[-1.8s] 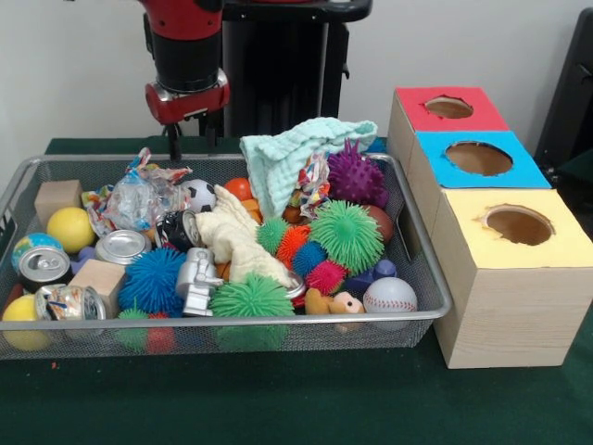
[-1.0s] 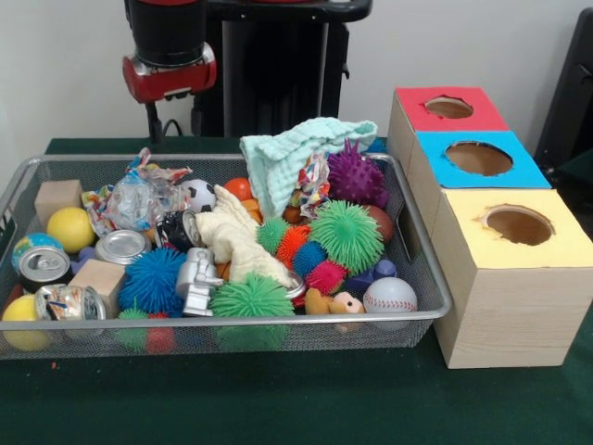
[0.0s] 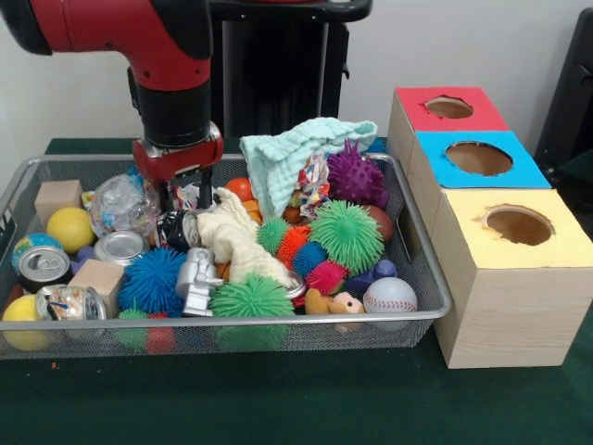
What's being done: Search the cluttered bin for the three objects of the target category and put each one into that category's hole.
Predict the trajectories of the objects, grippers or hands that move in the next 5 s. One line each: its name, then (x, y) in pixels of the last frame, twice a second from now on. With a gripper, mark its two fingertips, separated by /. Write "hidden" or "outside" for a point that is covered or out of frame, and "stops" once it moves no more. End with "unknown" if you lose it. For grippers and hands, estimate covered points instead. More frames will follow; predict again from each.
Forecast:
crushed clear plastic bottle: (121, 204) (123, 205) (119, 206) (118, 208) (116, 212) (115, 217) (116, 217) (115, 216) (115, 216) (112, 222) (115, 222)
crushed silver can: (121, 249) (121, 249) (121, 249) (121, 249) (121, 249) (120, 249) (120, 249) (120, 249) (120, 249) (118, 251) (112, 259)
crushed beige patterned can: (69, 305) (69, 305) (69, 305) (69, 305) (69, 305) (69, 305) (69, 305) (69, 305) (69, 305) (68, 304) (39, 297)
wooden cube: (97, 289) (97, 289) (97, 289) (97, 289) (97, 289) (97, 289) (97, 289) (97, 289) (97, 289) (95, 291) (89, 306)
gripper: (200, 209)/(173, 220) (204, 216)/(179, 227) (185, 191)/(157, 201) (172, 181)/(143, 190) (170, 200)/(142, 210) (163, 206)/(137, 216) (165, 207)/(141, 217) (149, 198)/(123, 206) (125, 188)/(97, 193) (127, 218)/(98, 226) (121, 219)/(92, 227)

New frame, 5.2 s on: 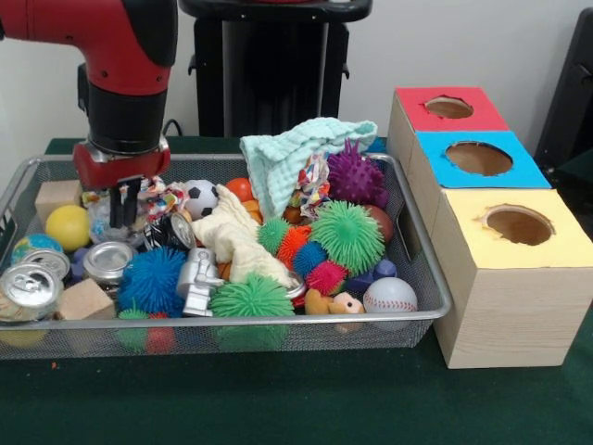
crushed clear plastic bottle: (116, 222) (117, 225) (120, 223) (123, 222) (124, 221) (125, 222) (120, 229) (116, 235) (117, 236) (117, 233) (117, 226)
small soccer ball: (200, 198) (201, 197) (201, 197) (201, 197) (201, 197) (202, 197) (203, 197) (204, 197) (208, 196) stops
gripper: (117, 227)/(114, 228) (121, 246)/(121, 246) (123, 240)/(123, 240) (133, 224)/(104, 231) (133, 221)/(105, 229) (134, 224)/(104, 232) (127, 227)/(95, 235) (121, 238)/(88, 246) (121, 241)/(89, 248) (123, 246)/(92, 253) (144, 253)/(144, 253)

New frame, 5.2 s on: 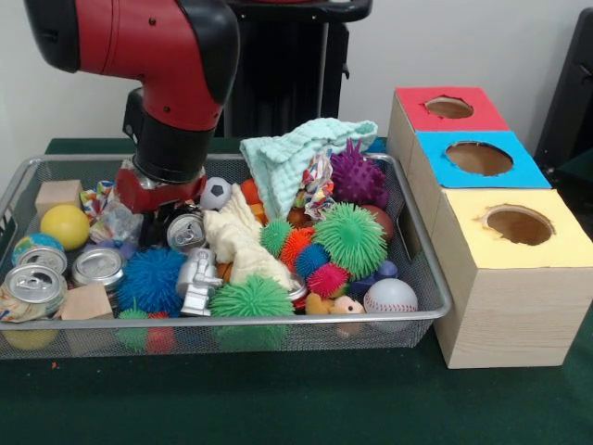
crumpled polka-dot paper: (137, 198) (137, 194) (138, 189) (138, 187) (139, 196) (139, 196) (142, 194) (147, 187) (148, 185) stops
crushed black soda can: (184, 231) (164, 240) stops
gripper: (147, 249)/(147, 249) (148, 221)/(147, 221) (161, 184)/(135, 190) (147, 176)/(120, 182) (160, 207)/(135, 214) (163, 212)/(138, 219) (165, 209)/(141, 218) (175, 180)/(148, 187) (185, 181)/(158, 188) (192, 177)/(165, 185) (188, 145)/(160, 153)

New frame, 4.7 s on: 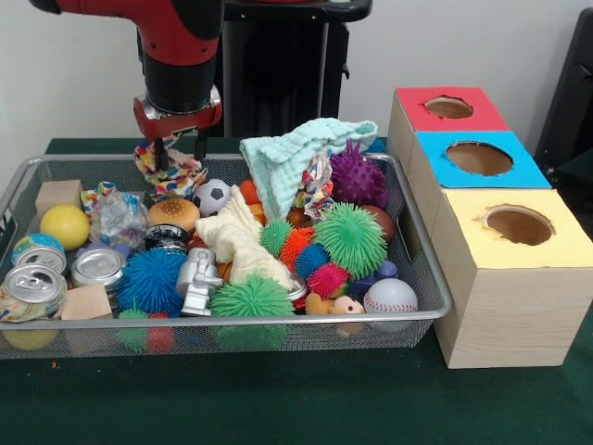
crumpled polka-dot paper: (149, 180) (146, 181) (142, 183) (142, 183) (142, 184) (141, 184) (141, 188) (140, 194) (139, 197) (140, 195) (142, 190)
crushed clear plastic bottle: (120, 217) (120, 217) (120, 217) (120, 217) (120, 217) (120, 217) (120, 220) (119, 222) (118, 224) (113, 215) (115, 198)
gripper: (190, 166)/(163, 174) (183, 138)/(154, 145) (188, 141)/(160, 149) (196, 157)/(169, 167) (171, 181)/(144, 189) (158, 187)/(130, 193) (148, 202)/(120, 207) (135, 233)/(108, 240) (132, 245)/(106, 253) (136, 234)/(112, 243) (133, 197)/(108, 206)

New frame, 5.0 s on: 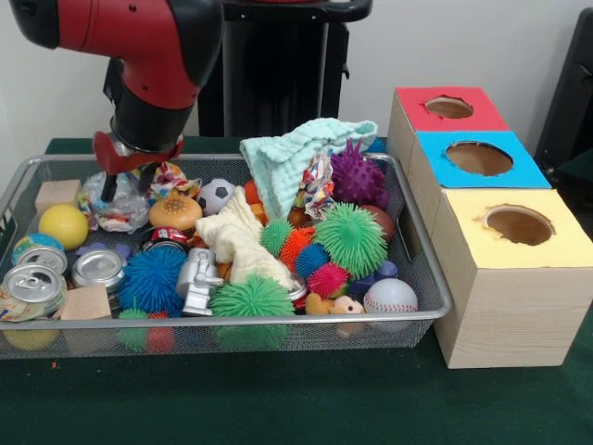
crumpled polka-dot paper: (142, 190) (144, 186) (142, 198) (141, 201) (140, 200) (138, 199) (135, 201) (135, 202) (140, 199) (157, 196) (166, 197)
crushed clear plastic bottle: (115, 198) (116, 211) (114, 216) (115, 219) (119, 221) (126, 224) (131, 229) (131, 230) (135, 233) (152, 235) (162, 238)
crushed black soda can: (165, 245) (165, 245) (164, 245) (164, 245) (165, 245) (168, 247) (168, 249) (168, 249) (173, 249) (181, 250) (183, 253)
toy hamburger: (175, 214) (175, 214) (174, 216) (173, 217) (174, 217) (176, 219) (177, 223) (177, 223) (183, 224) (200, 224) (213, 224)
cream cloth: (241, 241) (241, 241) (241, 241) (241, 241) (241, 241) (242, 242) (244, 243) (244, 243) (247, 244) (254, 245) (259, 247)
large green spiky ball: (351, 238) (351, 238) (351, 238) (351, 238) (351, 238) (352, 238) (353, 238) (354, 239) (358, 244) (372, 250) (385, 255)
multicolored spiky toy: (304, 256) (304, 256) (304, 256) (304, 256) (304, 256) (304, 256) (306, 257) (307, 258) (310, 260) (319, 262) (326, 264)
gripper: (133, 197)/(108, 206) (130, 171)/(104, 180) (126, 214)/(100, 223) (124, 220)/(98, 228) (125, 219)/(99, 227) (139, 215)/(111, 224) (136, 220)/(107, 229) (134, 227)/(104, 235) (140, 228)/(110, 237) (163, 220)/(134, 230) (182, 219)/(153, 230)

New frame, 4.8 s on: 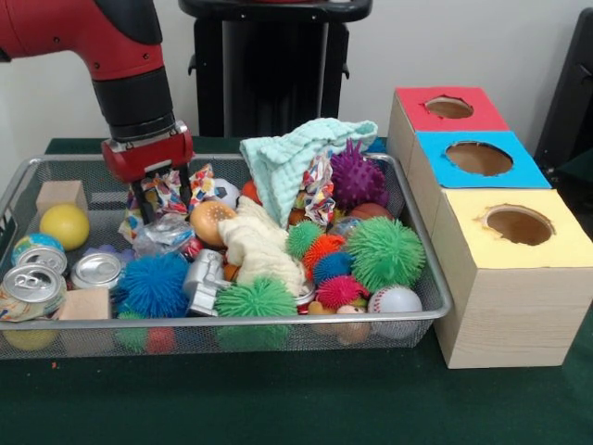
crumpled polka-dot paper: (167, 197) (164, 196) (173, 187) (173, 182) stops
crushed clear plastic bottle: (163, 236) (161, 240) (172, 236) (187, 233) (200, 242) stops
crushed black soda can: (184, 252) (181, 254) (175, 253) (170, 250) stops
gripper: (182, 217)/(154, 229) (178, 223)/(150, 234) (197, 206)/(171, 217) (231, 194)/(207, 204) (244, 197)/(220, 206) (255, 199)/(232, 209) (263, 202)/(246, 211) (253, 159)/(241, 164) (228, 116)/(213, 115) (229, 160)/(204, 157) (239, 181)/(207, 179)

